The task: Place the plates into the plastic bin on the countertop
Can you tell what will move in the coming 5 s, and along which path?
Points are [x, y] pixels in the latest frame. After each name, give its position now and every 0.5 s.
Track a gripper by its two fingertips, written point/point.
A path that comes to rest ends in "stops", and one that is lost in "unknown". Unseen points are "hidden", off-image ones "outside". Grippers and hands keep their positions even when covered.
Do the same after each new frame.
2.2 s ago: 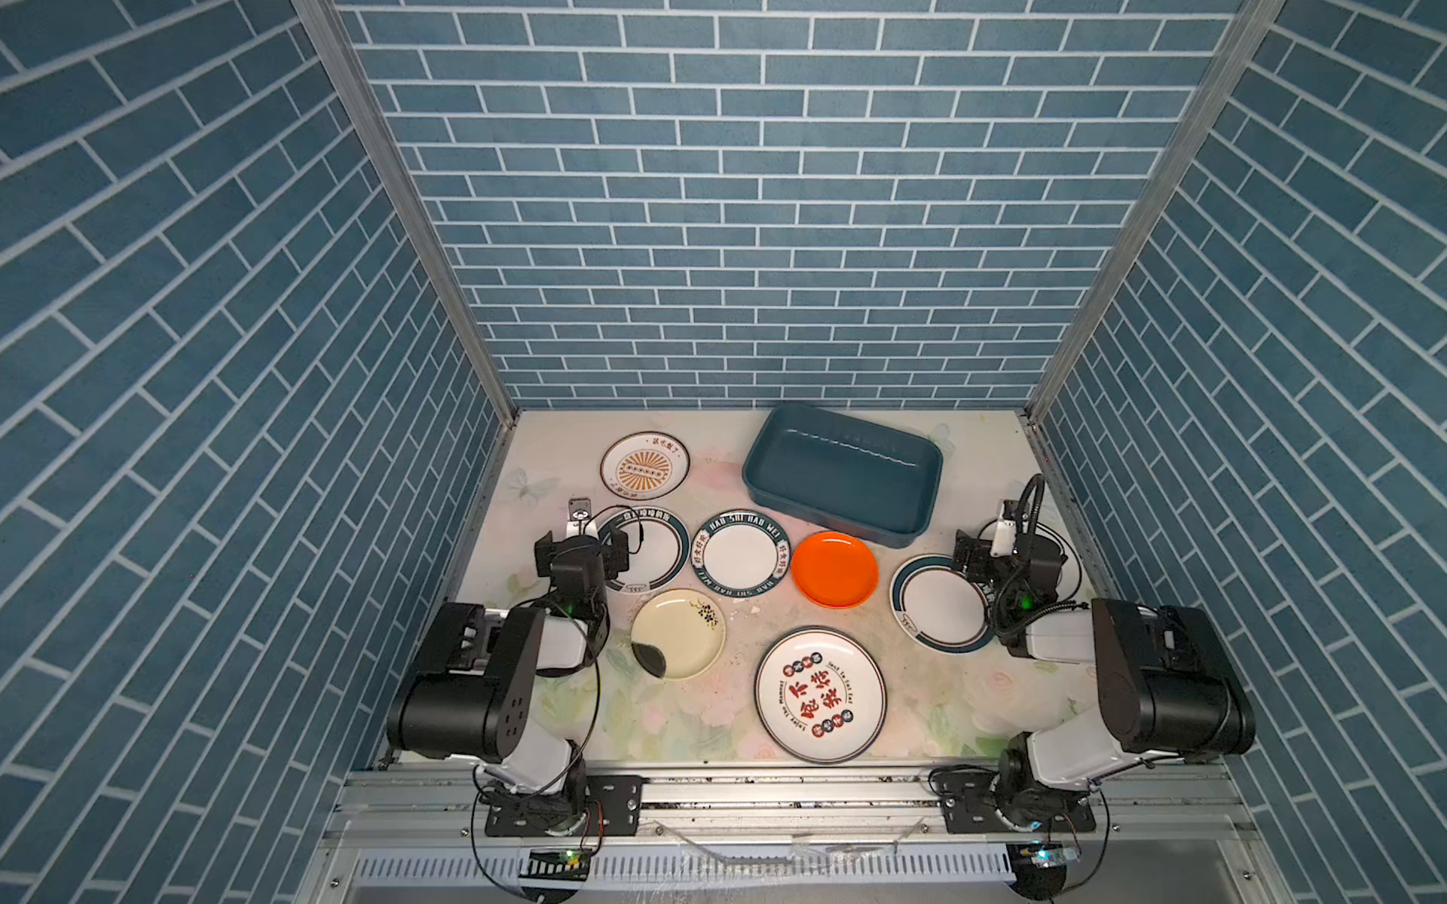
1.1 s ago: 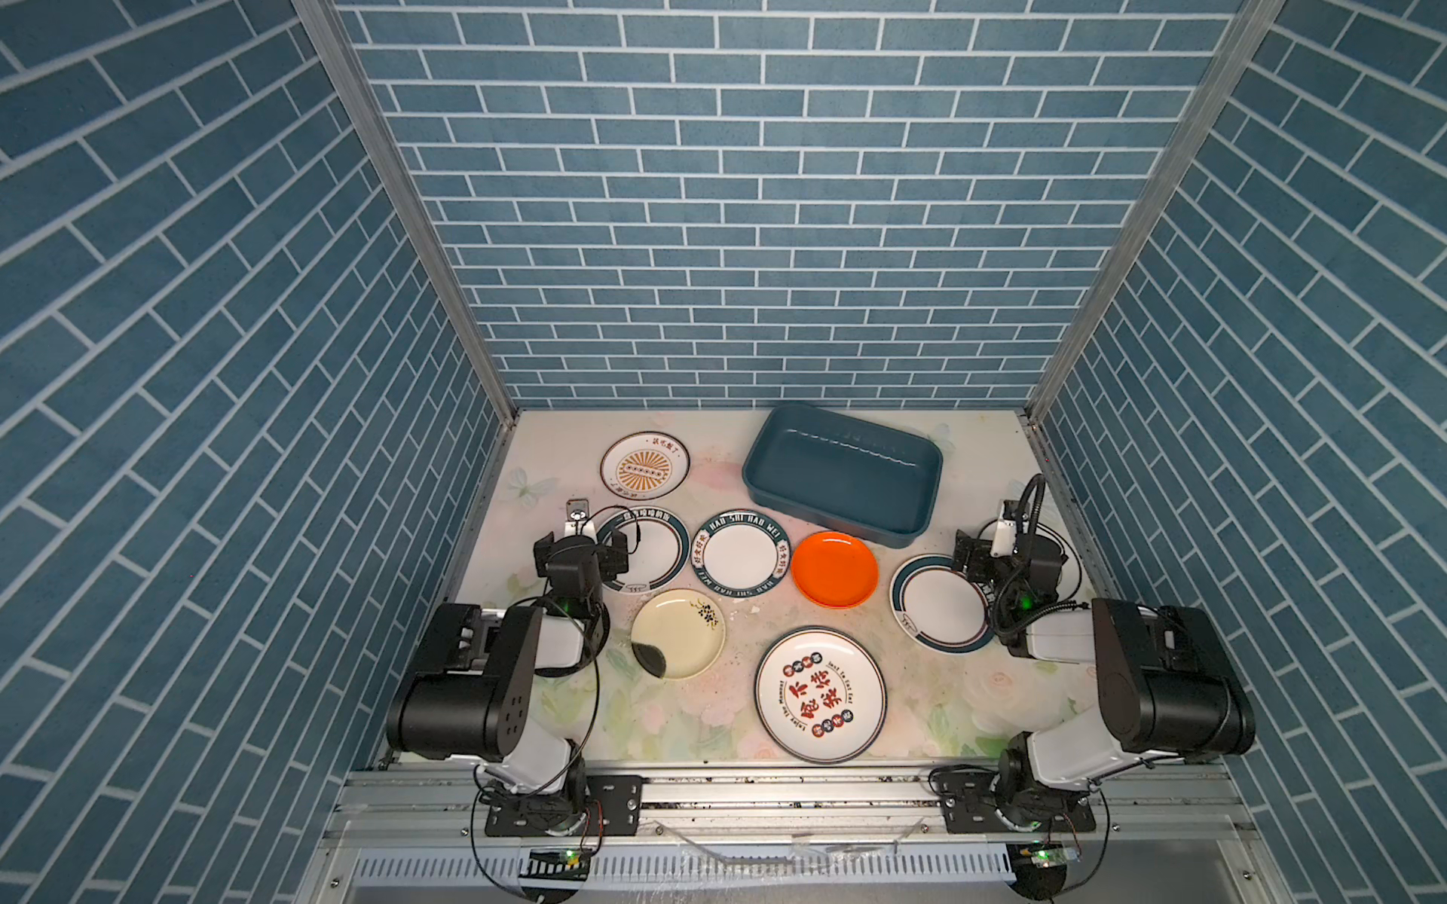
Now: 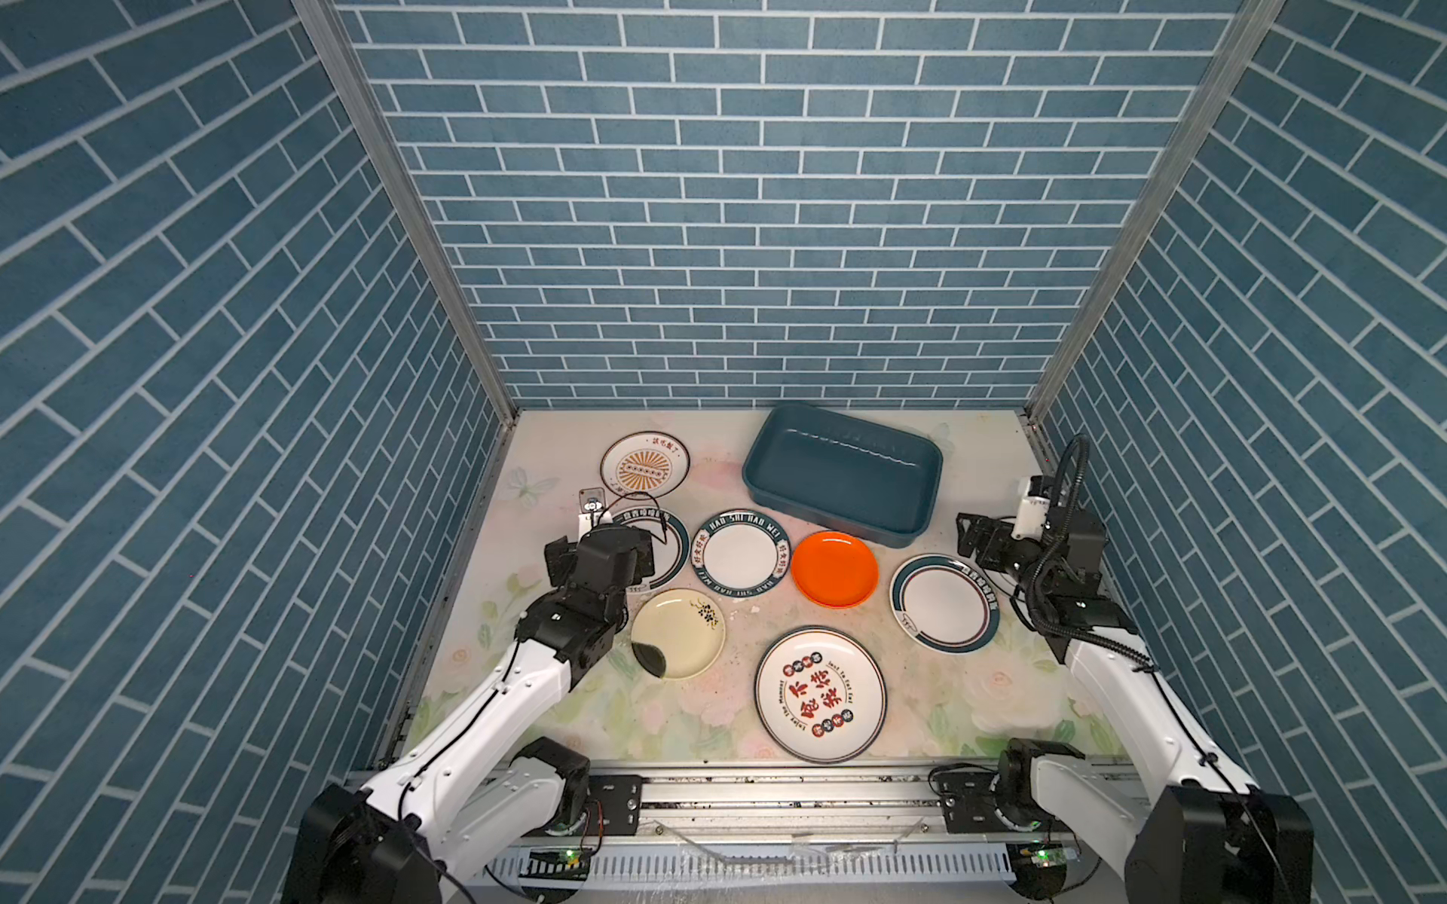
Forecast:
white plate with red characters: [818, 694] [818, 694] [818, 694] [818, 694] [818, 694] [817, 691] [816, 685] [817, 678] [820, 645] [823, 584] [823, 489]
robot's left gripper: [568, 539]/[632, 530] [613, 541]/[675, 541] stops
robot's right gripper: [959, 517]/[1008, 528] [902, 596]/[944, 604] [878, 673]/[911, 681] [868, 678]/[889, 685] [871, 685]/[880, 688] [871, 686]/[876, 688] [870, 682]/[873, 684] [870, 671]/[873, 672] [879, 649]/[882, 650] [883, 573]/[886, 574] [885, 468]/[888, 469]

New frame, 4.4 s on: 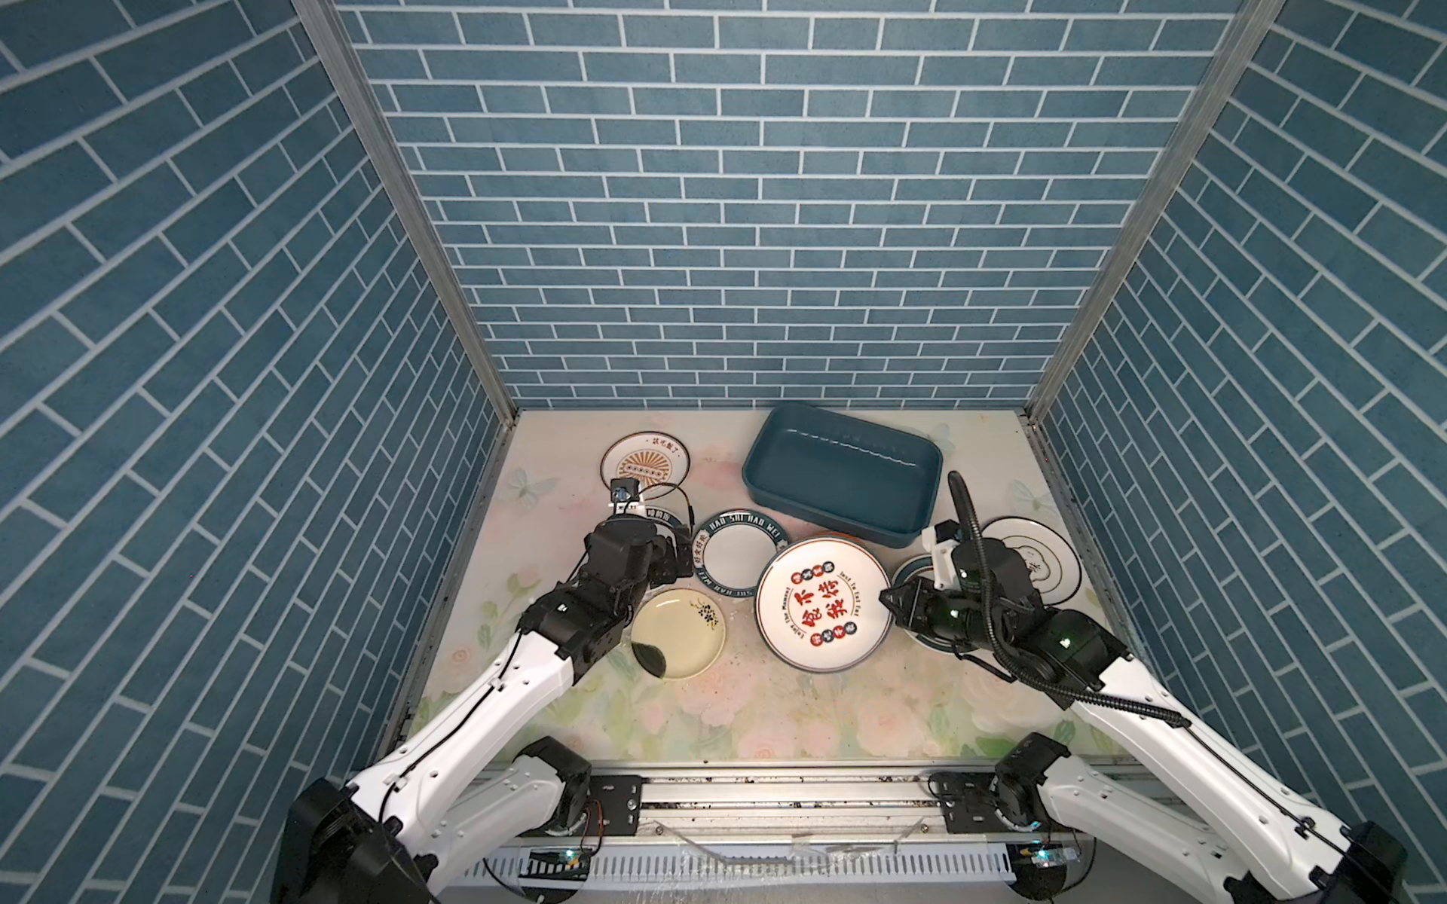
white plate with red characters: [823, 603] [823, 508] [820, 445] [812, 450] [810, 463] stops
robot's left gripper: [625, 532]/[686, 529] [622, 539]/[683, 537] [618, 539]/[679, 536] [613, 540]/[675, 538] [597, 543]/[661, 540] [561, 569]/[620, 547] [579, 593]/[621, 560] [576, 579]/[611, 545] [584, 566]/[611, 537] [598, 563]/[613, 547] [601, 557]/[607, 551]
robot's right gripper: [882, 596]/[885, 597] [893, 487]/[896, 489] [863, 427]/[866, 429] [850, 439]/[853, 440] [827, 432]/[862, 444] [835, 429]/[869, 440] [848, 489]/[878, 496] [858, 542]/[890, 548] [870, 540]/[901, 547] stops

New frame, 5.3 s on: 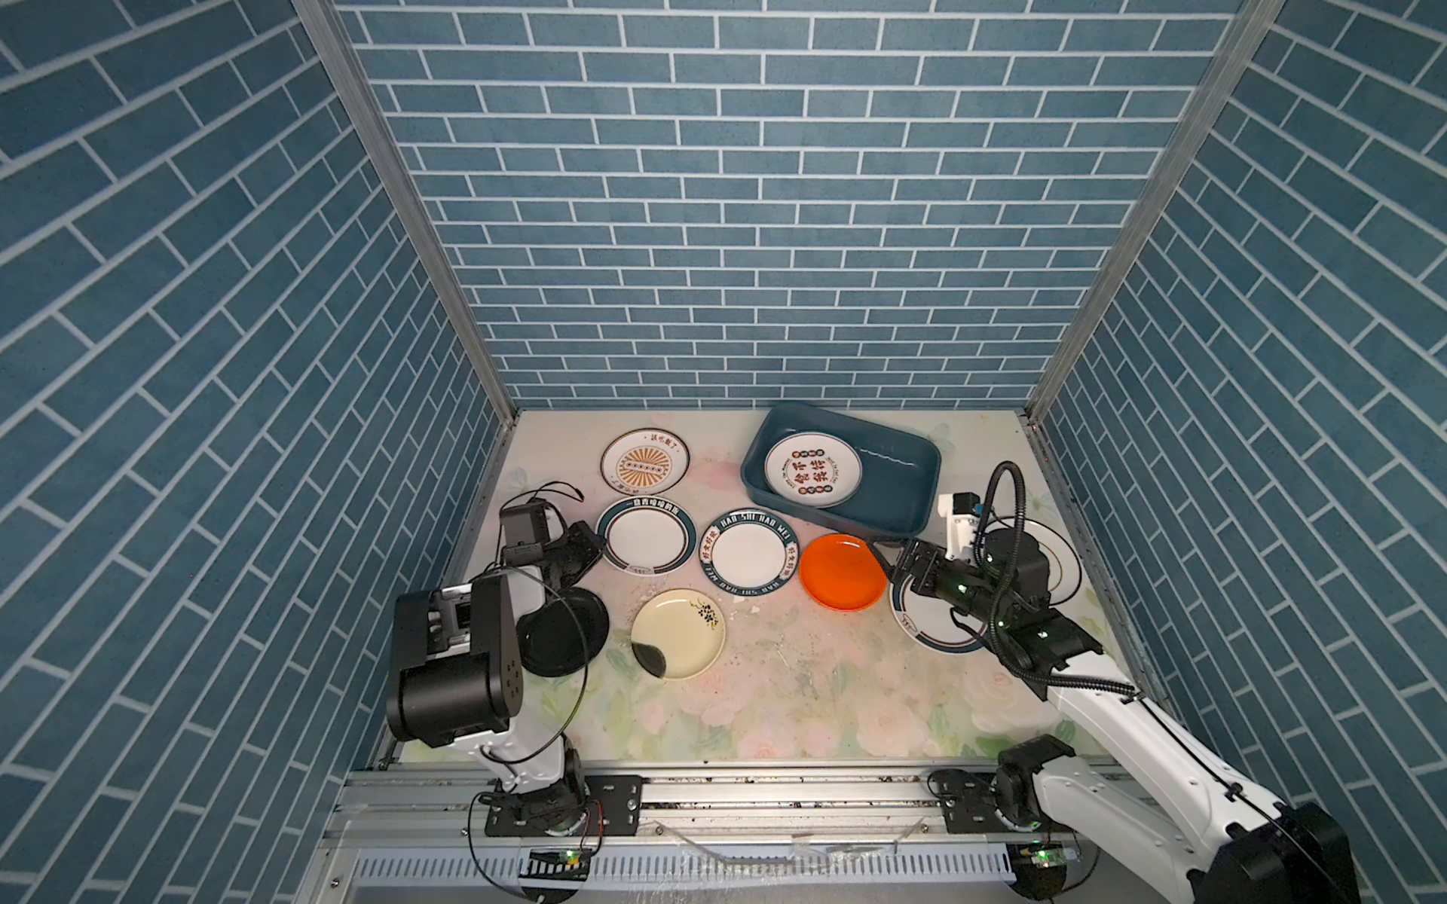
white plate with green and red rings: [647, 536] [640, 504] [710, 495] [739, 505] [767, 516] [786, 509] [799, 449] [810, 439] [812, 448] [811, 459] [807, 466]
robot's left gripper: [602, 542]/[604, 540] [595, 512]/[597, 510] [659, 493]/[661, 492] [724, 503]/[726, 502] [732, 503]/[735, 502] [709, 506]/[748, 497] [688, 509]/[733, 502] [668, 515]/[716, 509] stops
robot's right gripper: [870, 539]/[902, 549] [858, 549]/[890, 563] [844, 527]/[869, 539] [826, 519]/[841, 529] [829, 514]/[831, 516] [833, 511]/[834, 512] [840, 443]/[841, 444] [847, 431]/[849, 432] [844, 444]/[845, 445] [826, 436]/[856, 452] [850, 442]/[891, 463]

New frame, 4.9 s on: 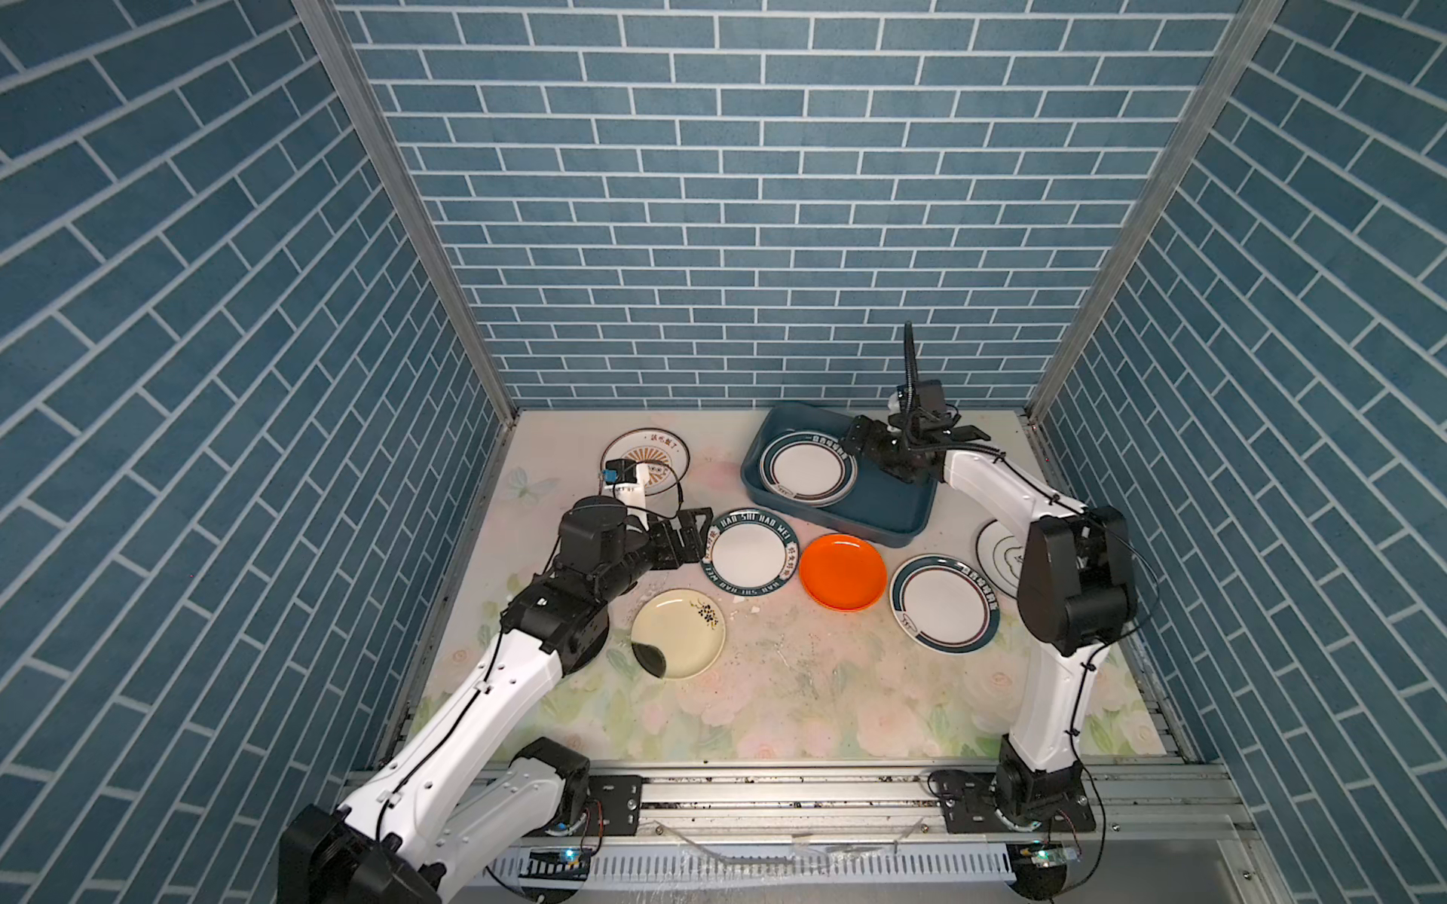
white plate with green and red rings: [943, 603] [943, 603] [943, 603] [943, 603] [943, 603] [943, 603] [943, 603] [943, 601] [939, 595] [947, 596] [947, 533]
robot's left gripper: [660, 517]/[711, 513] [657, 513]/[710, 506] [654, 516]/[707, 506] [654, 556]/[705, 549] [666, 580]/[712, 577] [667, 582]/[712, 578] [665, 588]/[710, 583] [662, 591]/[708, 586] [661, 593]/[707, 587] [659, 591]/[705, 585] [652, 576]/[700, 566]
robot's right gripper: [840, 439]/[881, 460] [902, 469]/[948, 492] [949, 511]/[997, 540] [961, 594]/[1005, 631] [947, 638]/[974, 675] [952, 638]/[964, 660] [958, 644]/[965, 657] [962, 645]/[966, 653] [966, 634]/[967, 637] [979, 629]/[981, 632] [995, 569]/[997, 571]

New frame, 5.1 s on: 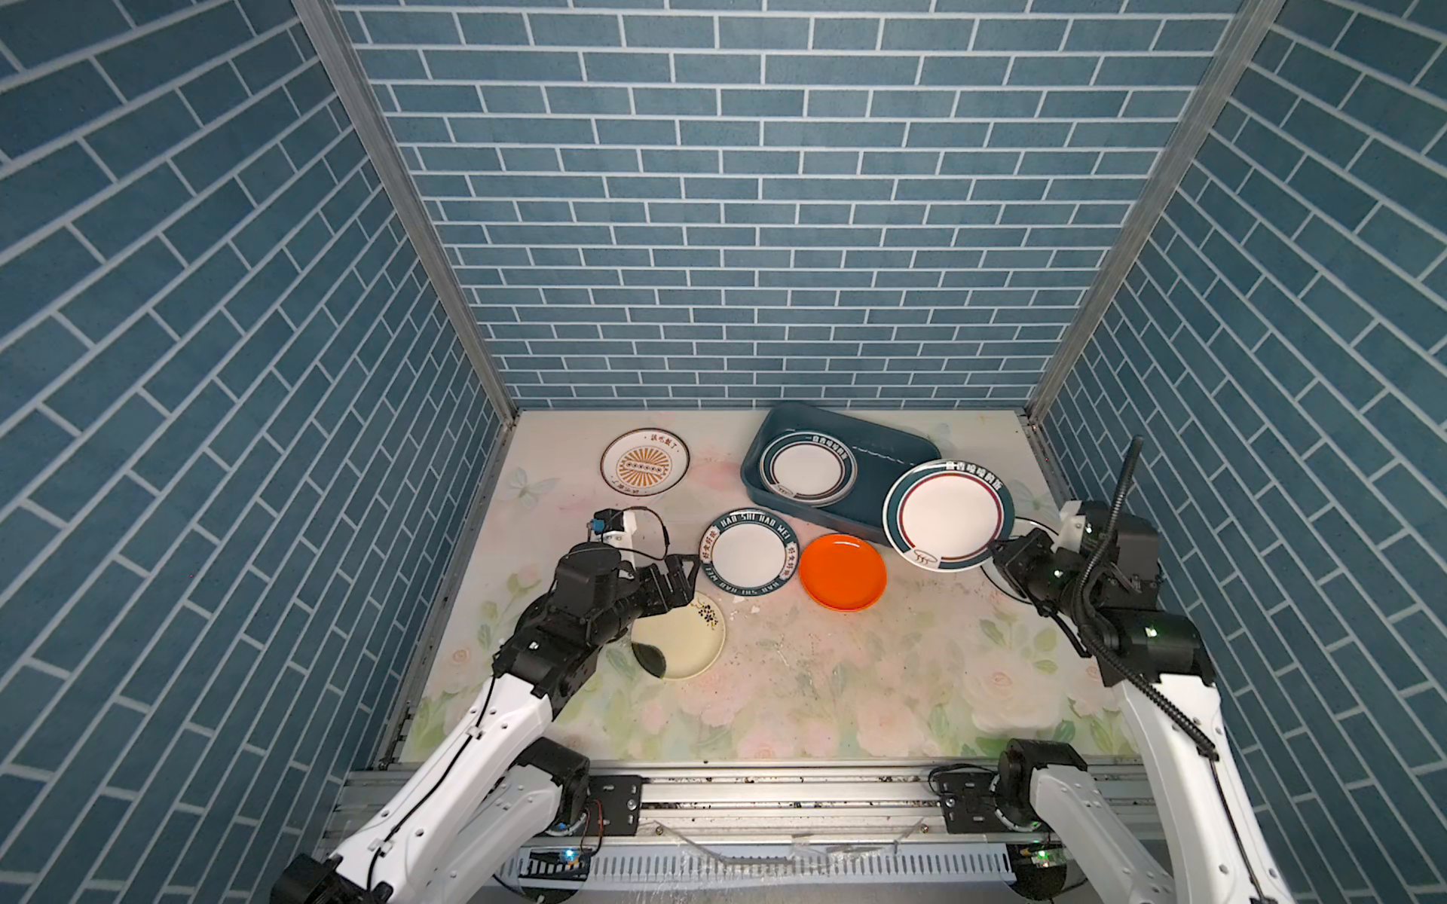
white plate with green and red rings: [947, 515] [871, 454] [830, 450] [813, 462] stops
robot's left gripper: [650, 571]/[699, 560] [648, 540]/[700, 529] [645, 529]/[700, 520] [636, 534]/[692, 524] [632, 543]/[688, 532] [642, 556]/[695, 541] [658, 561]/[708, 545] [664, 562]/[714, 548] [656, 553]/[702, 533] [664, 546]/[699, 525] [678, 550]/[705, 533]
robot's right gripper: [990, 545]/[992, 547] [913, 468]/[915, 470] [863, 457]/[865, 459] [838, 455]/[852, 467] [846, 454]/[878, 476] [890, 491]/[923, 513] [948, 583]/[981, 612] [952, 594]/[980, 628] [941, 580]/[963, 613] [930, 575]/[949, 606] [929, 581]/[948, 611]

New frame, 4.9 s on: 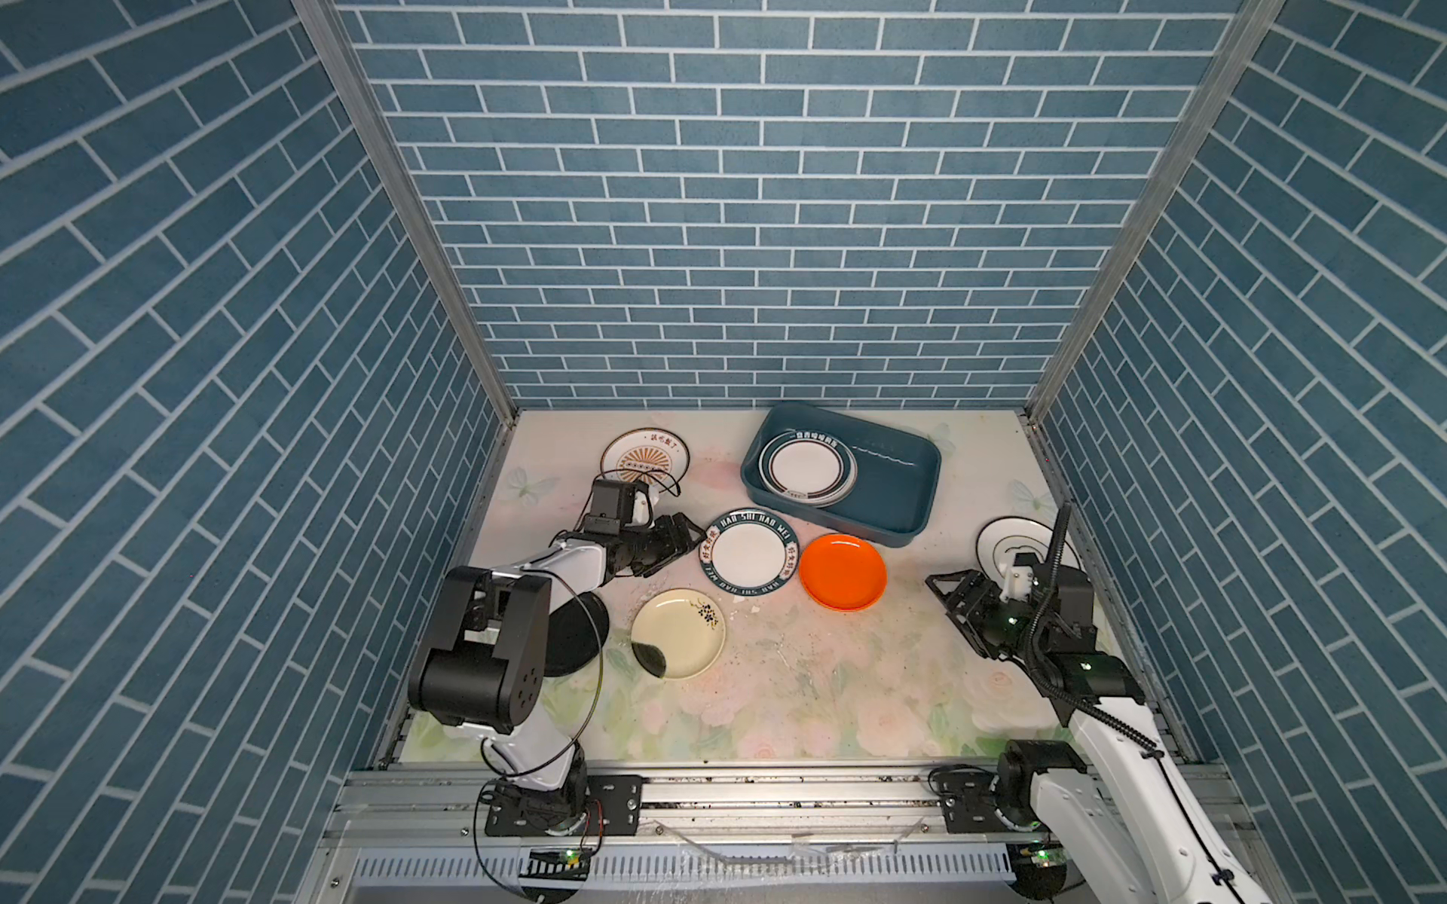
white plate with lettered green rim: [748, 551] [748, 551] [748, 551] [744, 550] [742, 549] [745, 549] [750, 549] [744, 542] [733, 534] stops
robot's left gripper: [677, 552]/[705, 535] [688, 552]/[709, 537] [702, 550]/[721, 541] [701, 553]/[720, 544] [691, 555]/[712, 546] [700, 557]/[710, 552] [702, 555]/[707, 553] [704, 540]/[707, 539] [686, 525]/[689, 524] stops
robot's right gripper: [929, 579]/[948, 609] [929, 585]/[948, 615] [933, 594]/[954, 626] [934, 598]/[955, 630] [934, 600]/[955, 632] [934, 605]/[956, 637] [935, 607]/[957, 639] [935, 607]/[957, 639] [932, 604]/[952, 634] [917, 584]/[936, 611] [857, 561]/[880, 581]

